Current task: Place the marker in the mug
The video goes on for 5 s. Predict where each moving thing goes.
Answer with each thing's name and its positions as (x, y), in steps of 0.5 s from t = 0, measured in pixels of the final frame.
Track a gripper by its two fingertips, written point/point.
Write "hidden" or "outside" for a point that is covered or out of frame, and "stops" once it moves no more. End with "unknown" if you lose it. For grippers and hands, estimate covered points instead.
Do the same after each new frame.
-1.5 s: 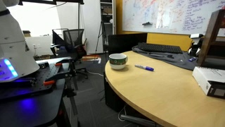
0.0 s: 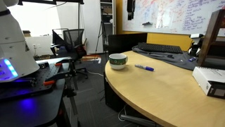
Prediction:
blue-capped gray marker: (144, 68) (144, 68) (144, 68) (144, 68) (144, 67) (143, 67) (145, 64) (145, 50) (139, 45) (130, 35) (126, 29)
gripper: (130, 20)/(132, 19) (137, 43)/(142, 40) (138, 55)/(146, 52) (144, 62)/(149, 57) (144, 69)/(148, 65) (146, 69)/(147, 67) (147, 66)/(148, 65) (147, 51)/(148, 51) (140, 44)/(142, 45) (129, 34)/(133, 35) (125, 27)/(129, 28)

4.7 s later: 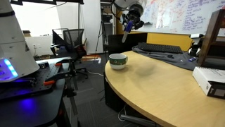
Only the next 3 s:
blue-capped gray marker: (127, 31) (127, 29) (125, 29) (115, 32) (113, 38) (115, 48) (116, 57)
gripper: (126, 30)/(130, 32) (126, 27)/(130, 28) (126, 27)/(130, 29) (110, 28)/(113, 29) (112, 36)/(115, 36) (112, 43)/(115, 43) (113, 48)/(117, 49)

